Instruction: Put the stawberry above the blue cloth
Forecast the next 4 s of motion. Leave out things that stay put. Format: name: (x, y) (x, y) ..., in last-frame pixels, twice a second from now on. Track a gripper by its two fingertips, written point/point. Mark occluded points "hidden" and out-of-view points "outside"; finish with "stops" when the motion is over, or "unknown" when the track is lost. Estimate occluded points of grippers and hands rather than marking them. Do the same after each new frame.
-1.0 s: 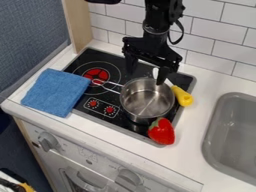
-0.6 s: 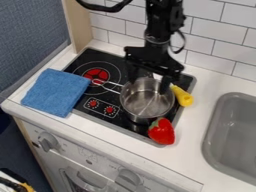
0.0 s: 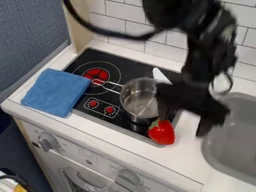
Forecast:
red toy strawberry: (162, 131) (115, 131) (110, 129) (109, 130) (109, 132) (114, 134) (95, 122) (69, 105) (54, 95)
black robot gripper: (163, 120)/(199, 136) (143, 148)/(178, 161) (137, 133)/(172, 146) (96, 133)/(129, 147) (92, 134)/(122, 147) (101, 136)/(127, 148) (83, 125)/(107, 134) (59, 110)/(82, 117) (44, 101)/(66, 106)

